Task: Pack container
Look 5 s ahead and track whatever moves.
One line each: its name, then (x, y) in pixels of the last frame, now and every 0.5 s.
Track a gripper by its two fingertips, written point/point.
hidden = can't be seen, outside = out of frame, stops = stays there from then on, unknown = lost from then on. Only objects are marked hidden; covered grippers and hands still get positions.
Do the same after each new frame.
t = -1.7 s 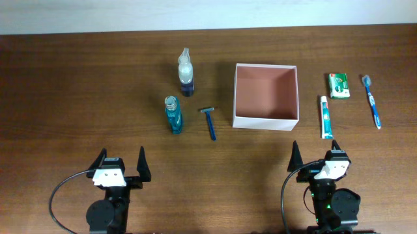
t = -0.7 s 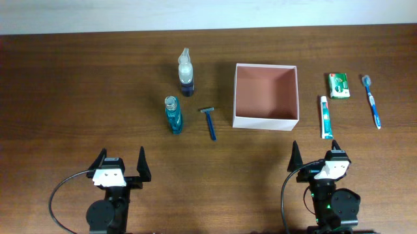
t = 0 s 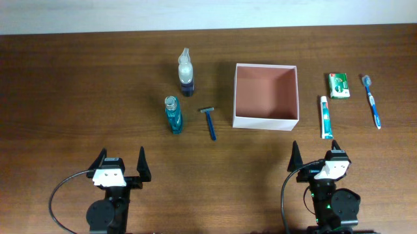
robot's left gripper: (106, 150)/(141, 149) (106, 150)/(141, 149) (106, 150)/(141, 149) (106, 150)/(141, 149) (106, 150)/(140, 149) (102, 145)/(138, 144) (57, 100)/(119, 111) (99, 28)/(147, 54) (144, 46)/(179, 61) (141, 77)/(176, 77) (145, 96)/(179, 93)

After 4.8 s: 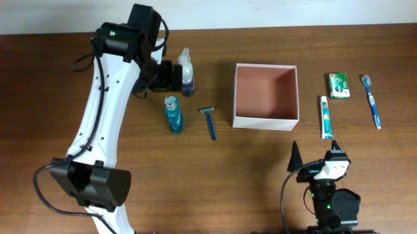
robot's left gripper: (145, 91)/(179, 89) (155, 100)/(188, 97) (157, 108)/(189, 104) (157, 108)/(189, 108) (158, 112)/(189, 112) (159, 111)/(190, 111) (163, 113)/(186, 112) (166, 113)/(183, 112) stops

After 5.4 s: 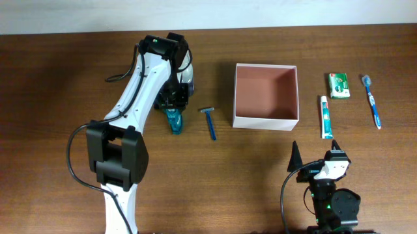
teal mouthwash bottle: (173, 116) (177, 95) (217, 72) (254, 50) (253, 65) (253, 75) (246, 79) stops
robot's left gripper: (168, 114)/(180, 113) (171, 94)/(183, 93) (213, 68)/(226, 69) (244, 47)/(258, 49) (247, 59)/(259, 61) (249, 69)/(260, 71) (242, 75)/(253, 77) (241, 74)/(252, 76) (239, 78)/(251, 80) (240, 76)/(251, 79) (236, 71)/(249, 74)

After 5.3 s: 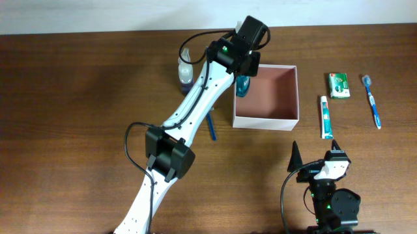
robot's left gripper: (237, 63)/(250, 65) (237, 41)/(254, 44) (181, 34)/(202, 33) (161, 46)/(182, 44) (174, 57)/(193, 58) (176, 61)/(195, 63) (177, 60)/(195, 61) (177, 60)/(195, 61) (177, 62)/(194, 64) (180, 61)/(192, 62) (182, 61)/(191, 62)

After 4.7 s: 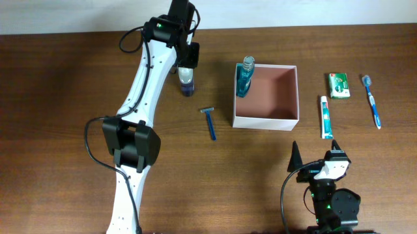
clear pump bottle with purple liquid: (186, 73) (186, 73) (185, 74) (186, 51) (203, 48) (245, 58) (272, 69) (274, 74) (270, 77) (267, 80) (264, 82)
robot's left gripper: (181, 61)/(191, 62) (182, 61)/(191, 62) (181, 62)/(190, 63) (180, 39)/(190, 40) (207, 17)/(218, 19) (258, 19)/(270, 24) (286, 38)/(297, 42) (281, 50)/(291, 54) (272, 52)/(281, 55) (269, 56)/(278, 60) (268, 61)/(277, 65)

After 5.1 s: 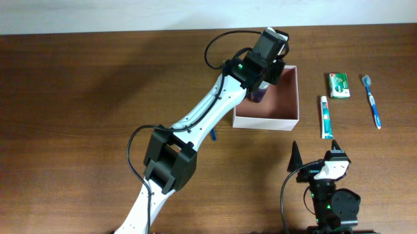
robot's left gripper: (268, 61)/(277, 65) (268, 58)/(276, 61) (269, 60)/(277, 64) (266, 58)/(278, 62) (266, 55)/(278, 60) (262, 31)/(289, 40) (149, 33)/(185, 34) (104, 43)/(141, 37) (86, 44)/(123, 38) (93, 56)/(128, 50) (94, 58)/(129, 52)

